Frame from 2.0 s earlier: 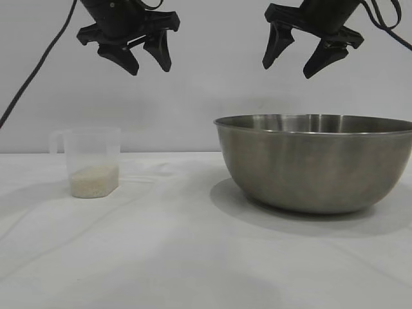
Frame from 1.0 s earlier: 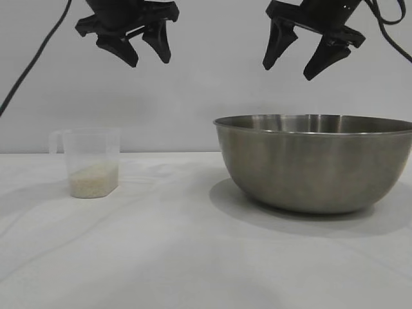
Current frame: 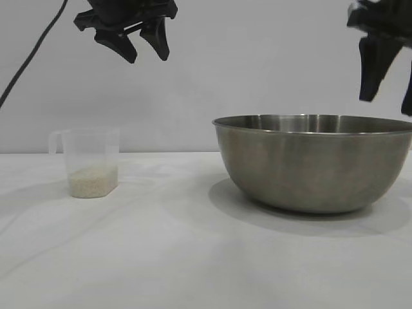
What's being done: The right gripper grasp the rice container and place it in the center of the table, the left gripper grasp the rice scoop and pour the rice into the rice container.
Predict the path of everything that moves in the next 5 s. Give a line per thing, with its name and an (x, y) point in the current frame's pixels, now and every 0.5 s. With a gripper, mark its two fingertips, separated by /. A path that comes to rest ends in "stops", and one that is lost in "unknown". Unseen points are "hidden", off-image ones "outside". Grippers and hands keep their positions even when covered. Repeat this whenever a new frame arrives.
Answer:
stainless steel bowl: (314, 164) (310, 164) (275, 167) stops
left gripper: (133, 62)/(165, 60) (133, 62)/(165, 60) (133, 62)/(165, 60) (133, 62)/(165, 60) (133, 62)/(165, 60) (132, 64)/(164, 62) (123, 59)/(156, 57) (60, 51)/(99, 52) (22, 78)/(61, 81) (21, 117)/(50, 123) (19, 158)/(42, 165)
right gripper: (366, 100)/(407, 115) (372, 140)/(404, 143) (349, 142)/(360, 143) (322, 84)/(366, 98) outside outside outside outside outside outside outside

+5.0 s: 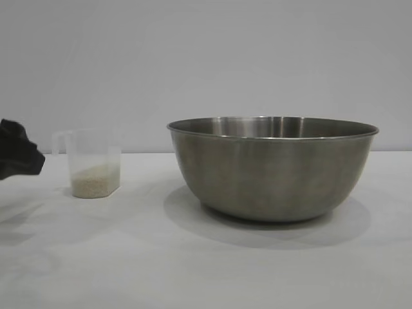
clear plastic measuring cup: (91, 162) (91, 162) (91, 162) (91, 162) (91, 162) (89, 163) (109, 118) (164, 45) (195, 53) (222, 73) (240, 68)
left gripper: (19, 158)/(42, 165) (29, 158)/(53, 165) (40, 160)/(63, 165) (51, 159)/(75, 165) (61, 154)/(85, 159) (80, 156)/(88, 158) (100, 104)/(104, 108) (147, 14)/(151, 17) (202, 20)/(202, 25) (257, 39)/(253, 47) (275, 26)/(272, 34)

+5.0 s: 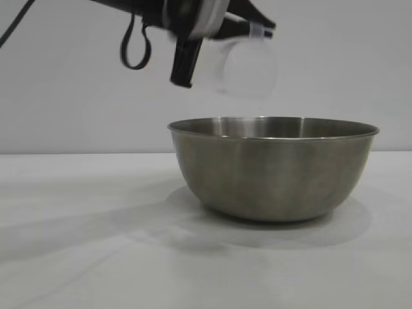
clear plastic measuring cup: (240, 68) (157, 32) (77, 111) (75, 162) (82, 168) stops
left gripper: (275, 26)/(272, 34) (161, 12)/(164, 15) (70, 88)/(74, 90) (68, 140)/(73, 142) (40, 158)/(60, 162) (10, 105)/(25, 111) outside outside outside outside outside

